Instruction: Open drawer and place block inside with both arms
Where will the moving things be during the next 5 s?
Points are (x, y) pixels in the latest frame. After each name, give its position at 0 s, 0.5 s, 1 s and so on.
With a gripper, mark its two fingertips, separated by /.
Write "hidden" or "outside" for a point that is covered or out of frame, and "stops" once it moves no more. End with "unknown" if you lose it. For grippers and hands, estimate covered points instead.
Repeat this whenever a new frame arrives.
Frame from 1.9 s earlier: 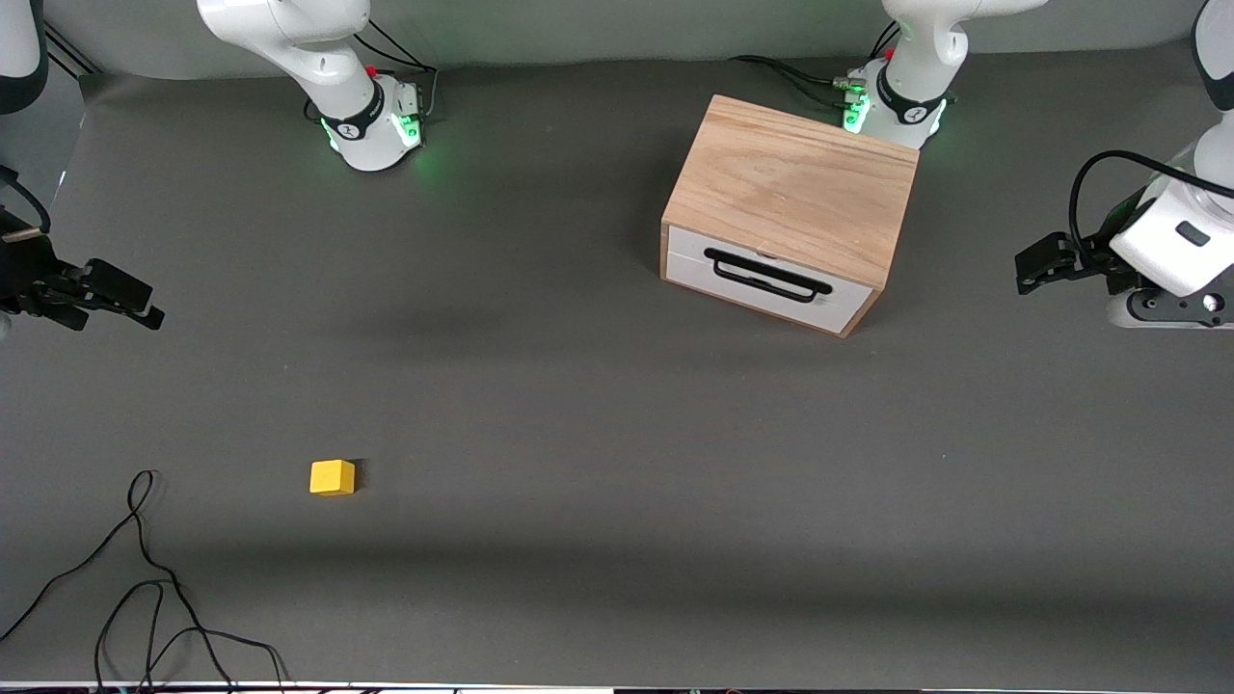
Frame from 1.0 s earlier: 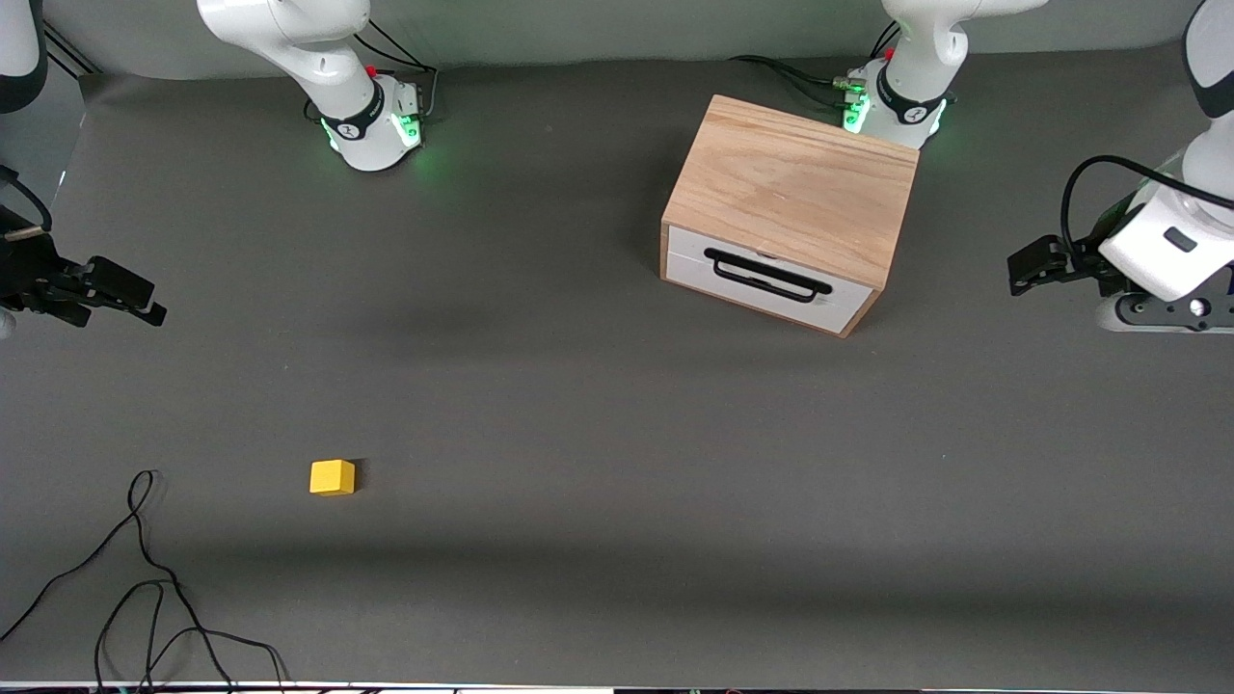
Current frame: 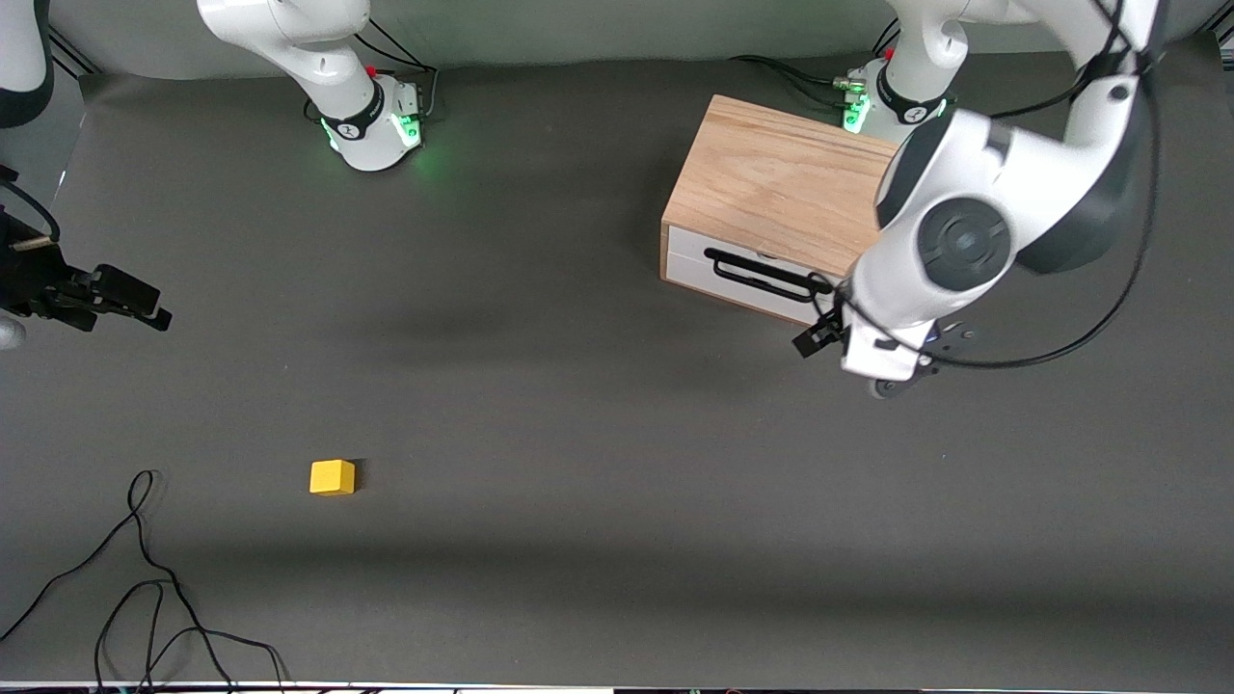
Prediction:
white-fronted drawer with black handle: (767, 270) (767, 270) (767, 270) (767, 270) (767, 270) (763, 282) (759, 293) (756, 300) stops
robot's left gripper: (809, 341)/(864, 304) (748, 348)/(788, 306) (747, 334)/(785, 293) (750, 327)/(785, 284) (747, 323)/(780, 281) (754, 315)/(767, 299) (745, 356)/(750, 349) (746, 376)/(758, 360) (775, 410)/(810, 361) (887, 330)/(947, 288) (1011, 279)/(1088, 266)
robot's right gripper: (97, 324)/(165, 324) (81, 332)/(151, 333) (94, 323)/(162, 325) (94, 332)/(162, 333) (105, 347)/(173, 348) (109, 360)/(177, 361) (123, 379)/(189, 381) (140, 404)/(205, 406) (173, 433)/(236, 434) (252, 476)/(308, 475) (291, 485)/(342, 484)

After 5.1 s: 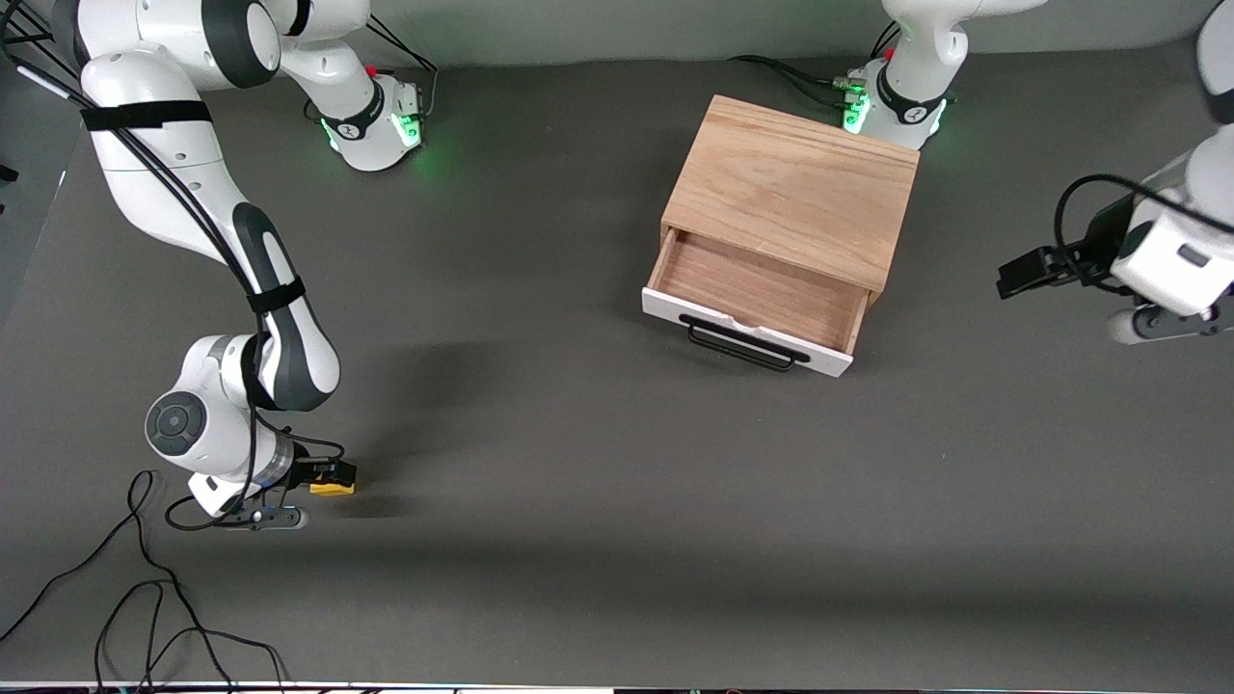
yellow block: (332, 476) (332, 476) (346, 478) (418, 436) (565, 354) (657, 308) hidden (713, 290) stops
robot's left gripper: (1005, 290)/(1081, 277) (1006, 306)/(1083, 294) (1063, 287)/(1146, 273) (1059, 286)/(1143, 274) (1065, 278)/(1151, 270) (1031, 251)/(1118, 247) (1031, 258)/(1116, 255) stops
robot's right gripper: (294, 482)/(345, 481) (309, 482)/(345, 481) (328, 488)/(358, 487) (381, 448)/(417, 452) (543, 341)/(581, 349) (672, 301)/(709, 307) (685, 293)/(720, 302) (695, 282)/(728, 291) (695, 283)/(727, 292) (699, 289)/(730, 298) (693, 290)/(743, 305)

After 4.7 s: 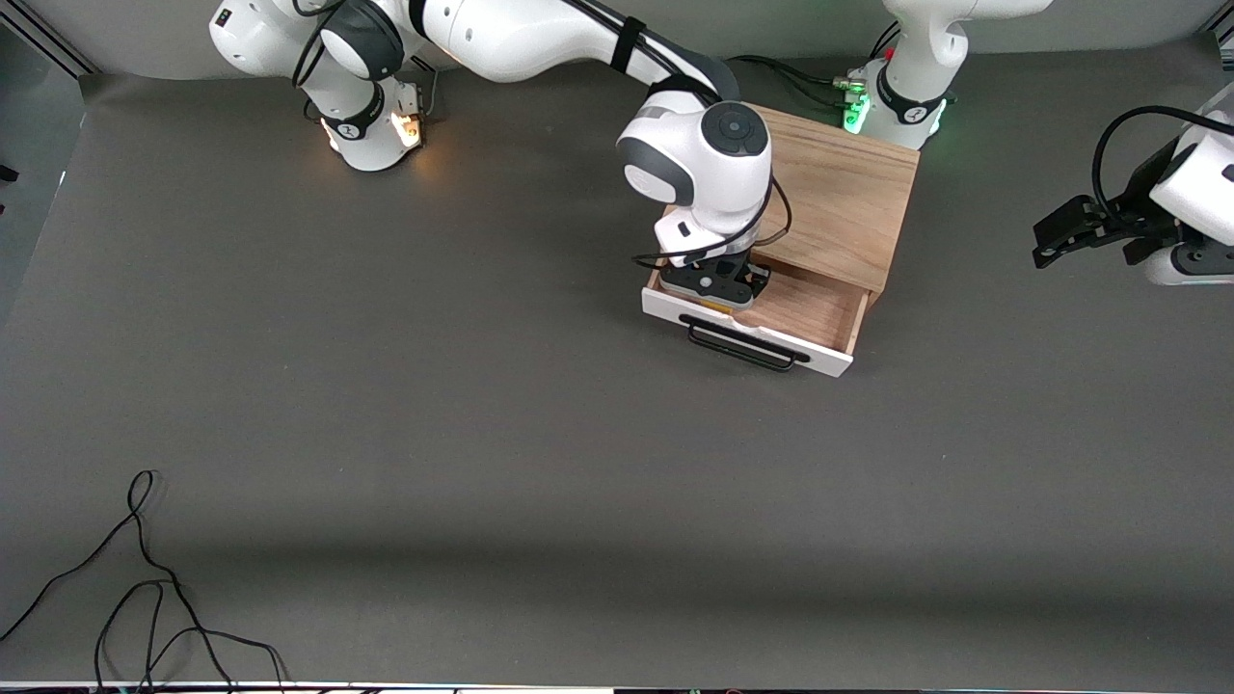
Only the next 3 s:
robot's right gripper: (702, 292)/(733, 301) (696, 288)/(750, 303) (628, 300)/(694, 315) (398, 352)/(470, 357) (234, 316)/(301, 325) (173, 266)/(246, 273) (138, 271)/(208, 270)

